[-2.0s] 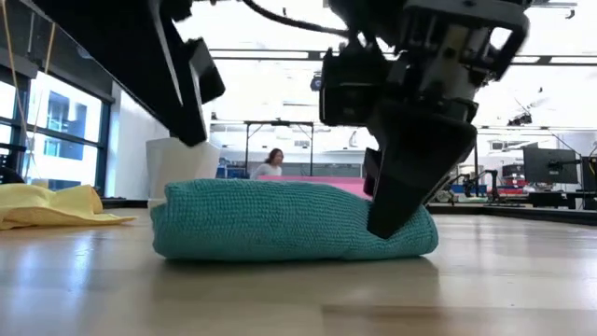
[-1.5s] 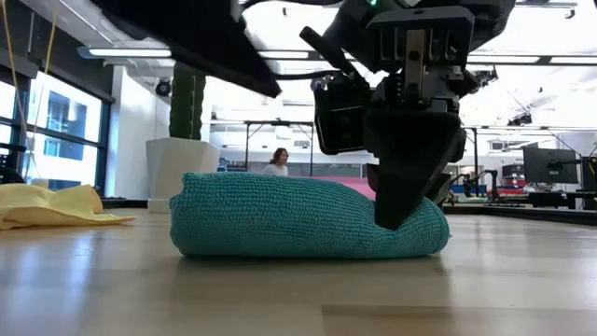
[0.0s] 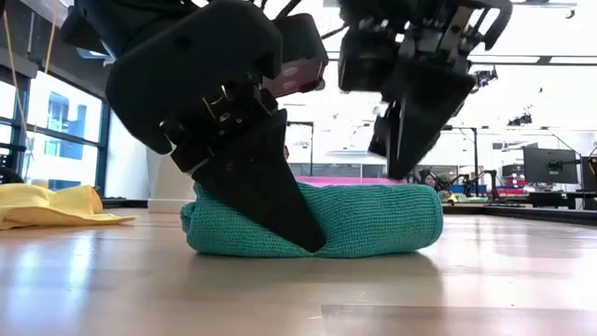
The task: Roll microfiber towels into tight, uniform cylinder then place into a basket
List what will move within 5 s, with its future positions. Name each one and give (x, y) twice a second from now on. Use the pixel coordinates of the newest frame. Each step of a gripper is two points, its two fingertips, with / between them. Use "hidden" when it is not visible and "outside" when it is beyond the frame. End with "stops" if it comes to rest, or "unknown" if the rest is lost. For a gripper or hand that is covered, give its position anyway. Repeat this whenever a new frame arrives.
teal microfiber towel: (311, 220) (322, 172) (334, 124) (333, 148) (331, 172) (330, 187) (329, 192) stops
robot's left gripper: (303, 257)/(304, 258) (336, 117)/(337, 117) (338, 118)/(339, 119) (337, 167)/(337, 167) (334, 177)/(335, 179) (331, 177)/(333, 181) (323, 174)/(327, 180) (325, 170)/(329, 174) (312, 154)/(317, 155) (246, 147)/(244, 144) (215, 88)/(207, 81)
robot's right gripper: (403, 163)/(394, 179) (433, 62)/(421, 75) (459, 30)/(444, 44) (436, 44)/(424, 52) (436, 44)/(425, 53) (439, 47)/(427, 55) (442, 49)/(430, 57) (443, 50)/(431, 58) (444, 51)/(432, 59) (507, 44)/(483, 57) (504, 42)/(481, 55)

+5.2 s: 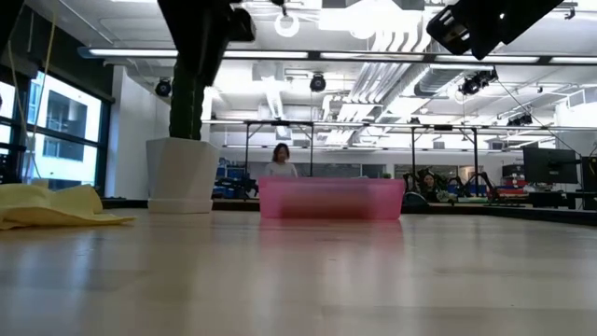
yellow microfiber towel: (37, 207) (37, 207) (37, 207) (44, 208) (78, 214) (143, 220) (223, 226) (244, 227) (244, 227) (263, 227) (308, 229)
robot's left gripper: (207, 72)/(196, 64) (187, 32)/(188, 29) (118, 116)/(124, 109) (78, 206)/(88, 199) (145, 218)/(155, 209) (243, 219)/(254, 209) (365, 197)/(380, 180) (382, 131)/(392, 102) (220, 155)/(226, 151) (186, 200)/(194, 201) (237, 219)/(247, 217)
robot's right gripper: (503, 41)/(480, 54) (498, 37)/(476, 51) (493, 32)/(471, 46) (489, 27)/(466, 42) stops

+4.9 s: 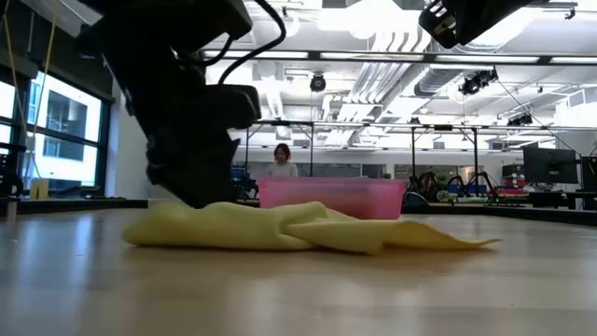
yellow microfiber towel: (297, 229) (340, 230) (343, 232) (343, 232) (343, 232) (343, 232) (343, 232) (343, 232) (343, 232) (343, 232) (349, 232)
robot's left gripper: (226, 220)/(236, 219) (292, 184)/(305, 175) (328, 141)/(338, 120) (317, 142)/(326, 118) (317, 142)/(327, 117) (317, 141)/(327, 116) (308, 137)/(316, 109) (305, 135)/(311, 107) (307, 135)/(314, 108) stops
robot's right gripper: (485, 24)/(463, 38) (485, 23)/(463, 38) (469, 36)/(446, 42) outside/(435, 17) outside (492, 59)/(491, 81) (502, 169)/(493, 183) (498, 231)/(492, 236) (506, 236)/(502, 237) (502, 238)/(499, 238) (509, 252)/(506, 250)

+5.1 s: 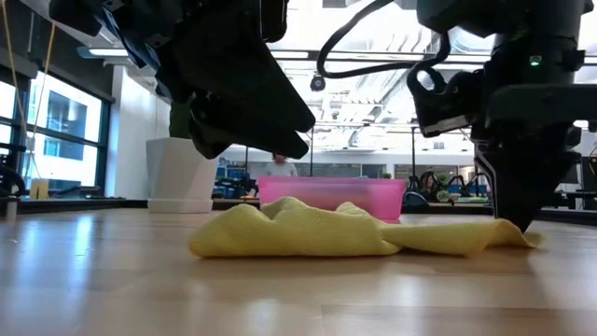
yellow microfiber towel: (351, 231) (421, 225) (490, 190) (487, 146) (462, 138) (436, 139) (415, 142) (413, 142) (412, 141) (405, 136) (394, 127)
robot's left gripper: (309, 135)/(316, 110) (316, 133)/(321, 116) (350, 103)/(360, 96) (398, 4)/outside outside (373, 1)/outside outside outside (362, 29)/(378, 20) (331, 90)/(345, 85) (327, 107)/(339, 102)
robot's right gripper: (501, 250)/(500, 249) (515, 202)/(514, 202) (516, 82)/(516, 82) outside outside outside outside outside outside outside outside

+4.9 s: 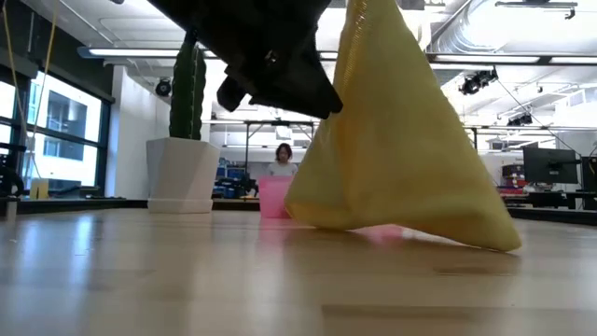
yellow microfiber towel: (396, 129) (386, 118) (369, 106) (365, 112) (336, 120) (280, 124) (280, 101) (293, 90) (296, 109) (293, 138) (291, 166)
robot's left gripper: (333, 100)/(344, 95) (306, 119)/(317, 115) (309, 133)/(320, 131) (311, 142)/(319, 141) (250, 134)/(250, 134) (192, 46)/(192, 46) (206, 1)/(206, 1) outside (220, 15)/(220, 15) (169, 124)/(169, 124) (165, 65)/(165, 65)
robot's right gripper: outside outside outside outside outside (370, 43)/(370, 43) outside (375, 12)/(375, 12) (401, 45)/(401, 45) (494, 120)/(494, 120) (489, 109)/(489, 109)

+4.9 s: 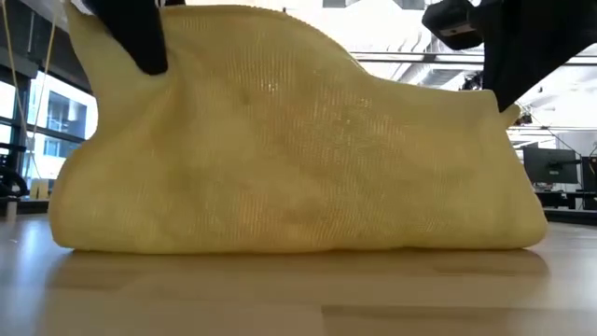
yellow microfiber towel: (291, 161) (290, 186) (290, 208) (294, 214) (294, 216) (295, 218) (290, 220) (280, 221) stops
robot's left gripper: (168, 55)/(168, 55) (136, 140)/(136, 140) (171, 164)/(171, 164) (192, 168)/(192, 168) (197, 167)/(197, 167) (196, 184)/(196, 184) (179, 188)/(179, 188) (177, 188)/(177, 188) stops
robot's right gripper: (490, 109)/(490, 109) (477, 139)/(477, 139) (438, 181)/(436, 180) (413, 177)/(411, 177) (408, 177)/(407, 176) (407, 176)/(406, 175) (413, 173)/(405, 168) (399, 165)/(391, 161) (402, 191)/(391, 189) (416, 228)/(407, 225) (418, 229)/(416, 228)

